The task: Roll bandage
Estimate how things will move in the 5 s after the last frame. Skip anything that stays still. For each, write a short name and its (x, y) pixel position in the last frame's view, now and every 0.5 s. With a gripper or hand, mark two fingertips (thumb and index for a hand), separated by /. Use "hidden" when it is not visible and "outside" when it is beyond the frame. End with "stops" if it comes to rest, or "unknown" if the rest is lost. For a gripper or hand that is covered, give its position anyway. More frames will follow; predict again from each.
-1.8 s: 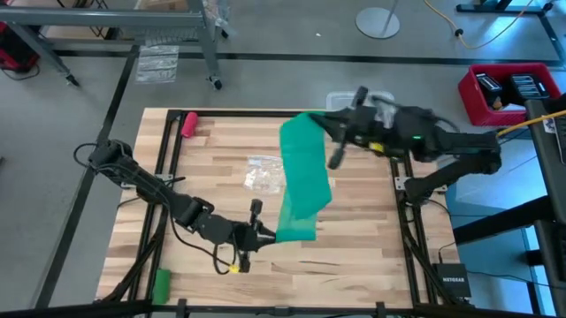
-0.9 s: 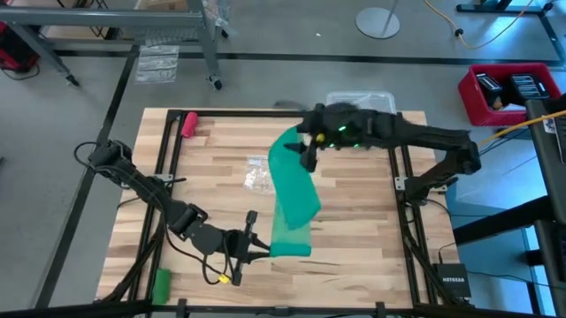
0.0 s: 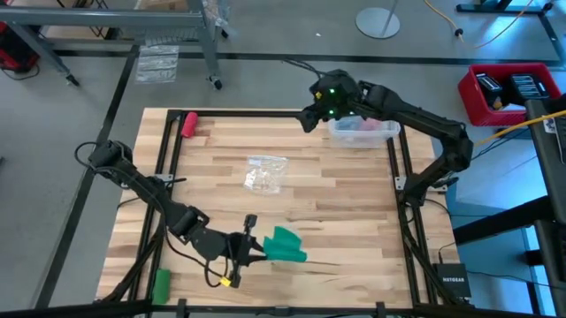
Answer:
green bandage: (284, 246) (274, 234) (268, 210) (269, 206) (274, 199) (282, 190) (286, 189) (278, 181) (270, 173) (271, 174) (278, 182)
human hand: outside outside outside outside (532, 250)/(523, 243) (543, 228)/(526, 223) (557, 235)/(536, 230) (560, 261)/(546, 255) (563, 286)/(556, 280) outside outside
robot's left gripper: (274, 254)/(274, 255) (262, 233)/(262, 235) (255, 215)/(255, 217) (257, 212)/(257, 213) (257, 211)/(257, 213) (255, 243)/(255, 244) (248, 255)/(248, 256) (229, 216)/(229, 218) (232, 172)/(232, 174) (238, 165)/(239, 167) (243, 160)/(244, 162)
robot's right gripper: (296, 117)/(306, 110) (321, 170)/(323, 153) (298, 216)/(297, 197) (290, 222)/(289, 202) (287, 196)/(288, 195) (320, 119)/(320, 119) (314, 118)/(314, 118) (299, 151)/(299, 151) (299, 184)/(299, 184) (306, 210)/(306, 210) (308, 222)/(308, 222)

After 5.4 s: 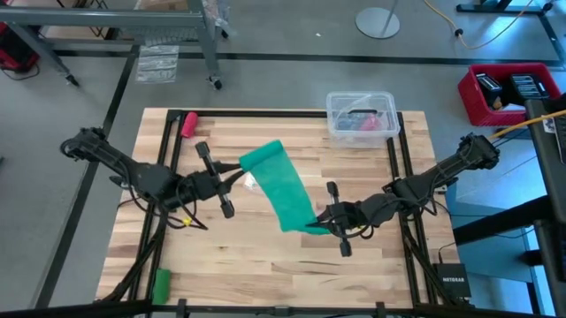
green bandage: (281, 185) (283, 190) (283, 195) (284, 200) (297, 213) (305, 217) (297, 188) (295, 190) (296, 185) (294, 188) (291, 187)
robot's left gripper: (251, 165)/(251, 166) (252, 166)/(252, 167) (252, 166)/(252, 167) (254, 168)/(254, 169) (264, 179)/(264, 180) (276, 201)/(276, 202) (281, 231)/(281, 232) (281, 255)/(281, 256) (279, 254)/(279, 255) (276, 249)/(276, 250) (277, 248)/(277, 250)
robot's right gripper: (306, 226)/(306, 226) (307, 229)/(307, 229) (307, 230)/(307, 230) (308, 240)/(308, 240) (322, 253)/(322, 253) (324, 225)/(324, 225) (304, 140)/(305, 139) (291, 123)/(292, 122) (293, 118)/(302, 110) (293, 133)/(300, 125) (288, 132)/(294, 125)

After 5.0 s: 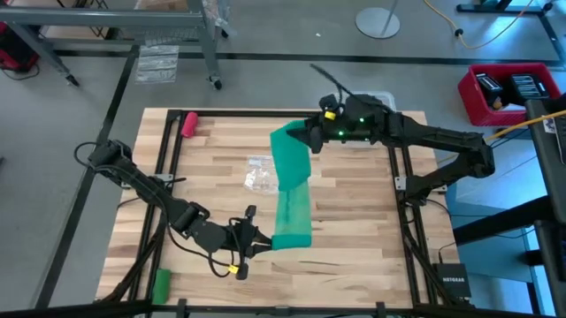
green bandage: (291, 187) (291, 184) (292, 181) (291, 180) (283, 190) (276, 216) (279, 226) (279, 223) (274, 209) stops
robot's left gripper: (277, 248)/(277, 250) (276, 249)/(276, 251) (277, 248)/(277, 249) (277, 247)/(277, 248) (270, 234)/(270, 234) (269, 232)/(269, 233) (271, 232)/(271, 233) (261, 221)/(260, 222) (257, 213)/(257, 214) stops
robot's right gripper: (287, 130)/(293, 123) (287, 128)/(286, 127) (289, 113)/(293, 103) (288, 123)/(293, 111) (280, 150)/(286, 140) (289, 168)/(294, 158) (309, 180)/(310, 164) (306, 210)/(305, 192) (308, 219)/(307, 201) (291, 222)/(291, 204) (288, 218)/(287, 211)

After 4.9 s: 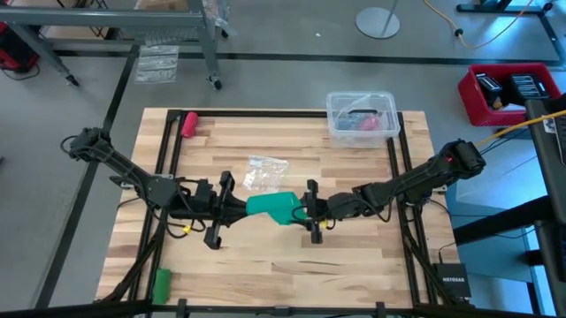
green bandage: (276, 206) (280, 208) (285, 211) (288, 212) (286, 209) (285, 205) (284, 203) (283, 200) (283, 198) (283, 194) (280, 193)
robot's left gripper: (257, 209)/(256, 211) (250, 197)/(250, 198) (251, 174)/(252, 175) (259, 173)/(259, 174) (271, 189)/(271, 190) (274, 223)/(274, 224) (271, 248)/(271, 249) (269, 251)/(269, 252) (269, 247)/(269, 248) (270, 243)/(270, 243) (272, 240)/(271, 241)
robot's right gripper: (288, 220)/(287, 207) (294, 230)/(294, 230) (302, 264)/(302, 264) (308, 281)/(308, 281) (310, 279)/(310, 279) (288, 210)/(288, 210) (276, 152)/(276, 152) (274, 156)/(278, 148) (275, 150)/(283, 139) (276, 156)/(283, 146) (273, 155)/(278, 142)

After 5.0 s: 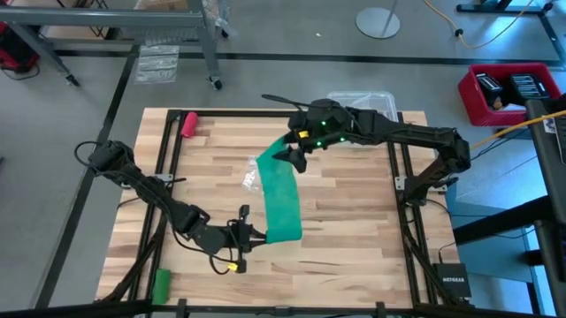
green bandage: (280, 193) (277, 224) (284, 245) (274, 231) (273, 223) (274, 218) (276, 213) (277, 207) (281, 211) stops
robot's left gripper: (272, 240)/(271, 241) (271, 245)/(271, 246) (273, 255)/(273, 255) (259, 235)/(259, 236) (262, 220)/(261, 221) (261, 221)/(261, 222) (257, 227)/(257, 228) (258, 210)/(258, 211) (259, 195)/(259, 196) (267, 197)/(268, 198) (277, 217)/(277, 218)
robot's right gripper: (273, 155)/(278, 142) (283, 148)/(290, 135) (307, 143)/(313, 128) (318, 201)/(318, 179) (298, 226)/(297, 206) (286, 214)/(286, 204) (300, 194)/(300, 193) (299, 214)/(299, 214) (301, 246)/(301, 245) (301, 253)/(301, 252) (287, 211)/(287, 211)

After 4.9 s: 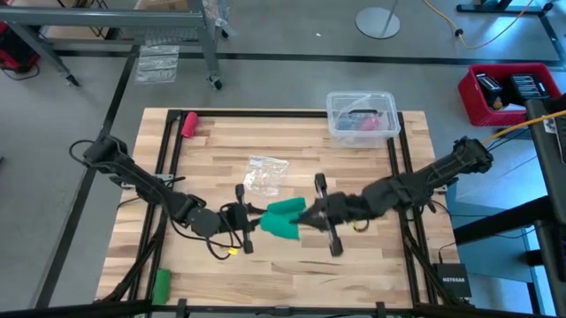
green bandage: (283, 217) (283, 208) (285, 217) (287, 226) (284, 228) (283, 227) (283, 226) (284, 224) (287, 226) (291, 236) (293, 237)
robot's left gripper: (275, 212)/(275, 213) (276, 226)/(276, 227) (276, 233)/(276, 234) (276, 234)/(276, 235) (271, 233)/(271, 234) (270, 231)/(270, 232) (271, 230)/(271, 231) (272, 228)/(272, 229) (273, 223)/(273, 224) (273, 215)/(273, 216) (272, 207)/(272, 207)
robot's right gripper: (290, 223)/(290, 222) (282, 190)/(283, 190) (283, 175)/(286, 166) (288, 183)/(292, 166) (318, 222)/(319, 204) (312, 231)/(314, 214) (306, 235)/(307, 218) (294, 234)/(295, 219) (298, 241)/(298, 241) (306, 274)/(306, 274) (309, 284)/(309, 283)

